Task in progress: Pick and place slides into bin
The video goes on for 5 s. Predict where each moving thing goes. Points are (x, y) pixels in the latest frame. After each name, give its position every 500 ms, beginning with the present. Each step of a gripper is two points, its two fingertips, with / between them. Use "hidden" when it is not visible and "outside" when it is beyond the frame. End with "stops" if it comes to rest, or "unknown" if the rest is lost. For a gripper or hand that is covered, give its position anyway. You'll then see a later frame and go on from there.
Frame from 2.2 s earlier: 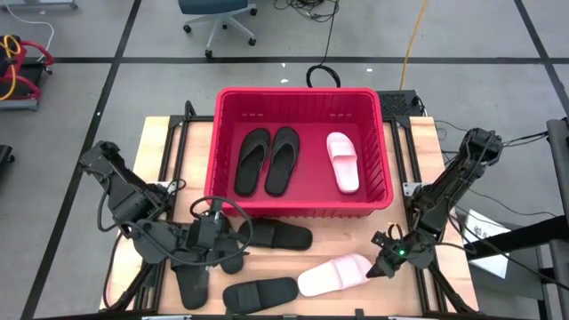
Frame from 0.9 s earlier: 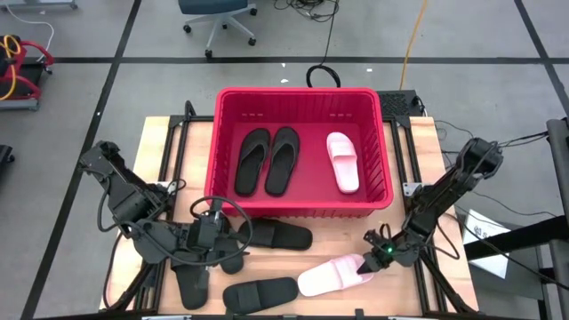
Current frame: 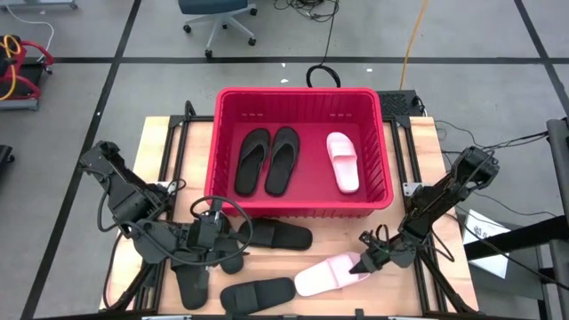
pink slide sandal: (333, 274) (332, 271) (329, 272) (326, 277) (334, 228) (341, 178) (342, 139) (327, 134) (320, 145) (327, 155) (326, 156)
left gripper: (250, 241)/(249, 254) (250, 241)/(249, 254) (250, 242)/(249, 255) (250, 243)/(249, 256) (255, 232)/(254, 246) (260, 222)/(259, 236) (266, 207)/(266, 221) (267, 189)/(269, 203) (269, 175)/(270, 189) (275, 149)/(276, 162) (276, 141)/(278, 153)
right gripper: (349, 272)/(357, 271) (348, 270)/(353, 270) (351, 269)/(356, 270) (352, 276)/(357, 277) (360, 232)/(364, 233) (368, 188)/(371, 189) (364, 152)/(367, 153) (343, 143)/(346, 145) (330, 141)/(333, 143) (328, 144)/(331, 146) (326, 143)/(329, 145)

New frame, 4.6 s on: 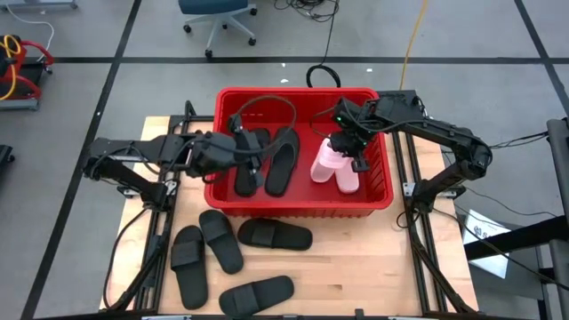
pink slide sandal: (329, 157) (325, 156) (322, 154) (318, 154) stops
left gripper: (276, 142)/(278, 155) (276, 141)/(278, 153) (275, 140)/(277, 151) (274, 140)/(276, 149) (274, 140)/(276, 149) (274, 140)/(276, 149) (274, 140)/(276, 149) (274, 140)/(276, 149) (274, 140)/(276, 150) (260, 145)/(260, 155) (245, 170)/(243, 180)
right gripper: (328, 145)/(332, 147) (325, 143)/(328, 145) (322, 141)/(325, 144) (319, 140)/(322, 142) (319, 139)/(322, 141) (317, 137)/(322, 141) (316, 135)/(323, 144) (316, 132)/(323, 143) (322, 127)/(328, 139) (340, 132)/(344, 140) (339, 143)/(344, 149)

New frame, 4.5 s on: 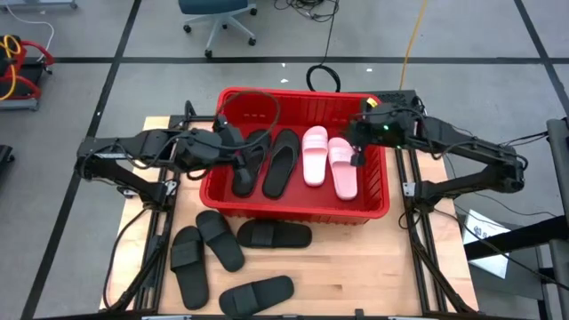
black slide sandal: (256, 295) (256, 295) (256, 295) (256, 295) (256, 295) (256, 295) (256, 295) (256, 295) (257, 295) (262, 294) (268, 292)
left gripper: (260, 145)/(260, 155) (245, 170)/(243, 180) (230, 195)/(226, 205) (217, 224)/(211, 234) (211, 268)/(203, 276) (218, 282)/(210, 290) (225, 296)/(218, 303) (227, 297)/(221, 304) (230, 293)/(223, 301) (235, 288)/(229, 296) (242, 281)/(236, 290)
right gripper: (340, 132)/(344, 140) (339, 143)/(344, 149) (338, 154)/(343, 158) (338, 164)/(343, 166) (339, 169)/(343, 170) (342, 178)/(347, 178) (346, 188)/(350, 187) stops

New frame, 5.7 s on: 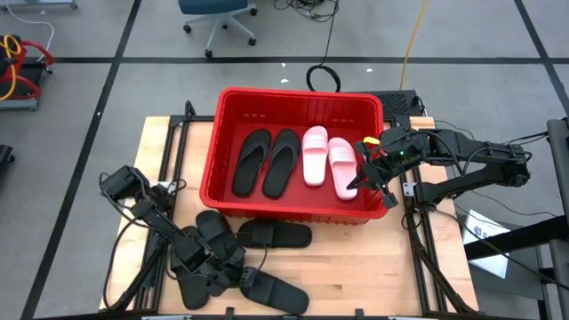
black slide sandal: (273, 291) (274, 290) (274, 289) (269, 283) (264, 277) (254, 247) (243, 212) (231, 176) (218, 145) (218, 135) (226, 141)
left gripper: (247, 276)/(242, 285) (248, 277)/(243, 284) (246, 276)/(244, 281) (242, 271)/(240, 276) (238, 265)/(236, 270) (227, 237)/(225, 241) (214, 203)/(212, 207) (201, 169)/(200, 173) (196, 142)/(196, 145) (203, 133)/(203, 136) (218, 137)/(216, 140)

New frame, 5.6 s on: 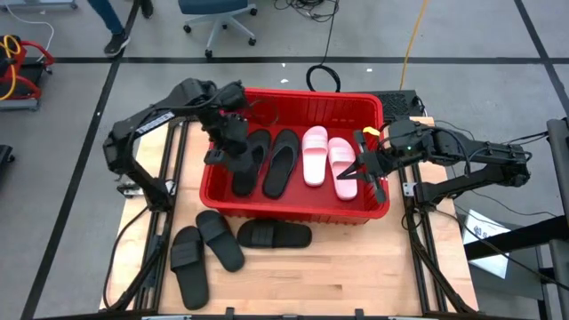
black slide sandal: (236, 147) (248, 154) (251, 158) (253, 160) stops
left gripper: (235, 142)/(231, 144) (248, 142)/(244, 143) (254, 140)/(251, 140) (256, 140)/(252, 140) (260, 139)/(252, 139) (263, 136)/(251, 136) (257, 131)/(244, 132) (237, 139)/(233, 150) (230, 171)/(223, 182) (223, 203)/(214, 213) (218, 224)/(208, 234)

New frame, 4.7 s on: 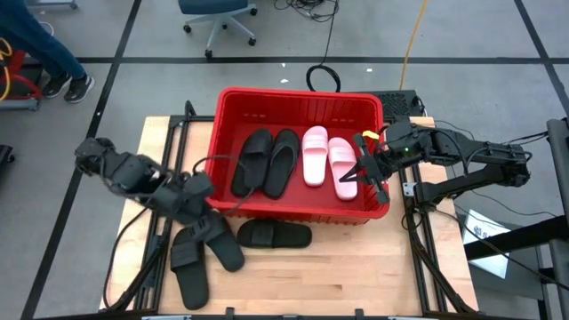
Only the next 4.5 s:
left gripper: (220, 216)/(210, 226) (216, 230)/(206, 240) (213, 244)/(203, 254) (213, 255)/(203, 265) (220, 260)/(210, 271) (222, 258)/(213, 270) (224, 259)/(216, 269) (222, 259)/(215, 266) stops

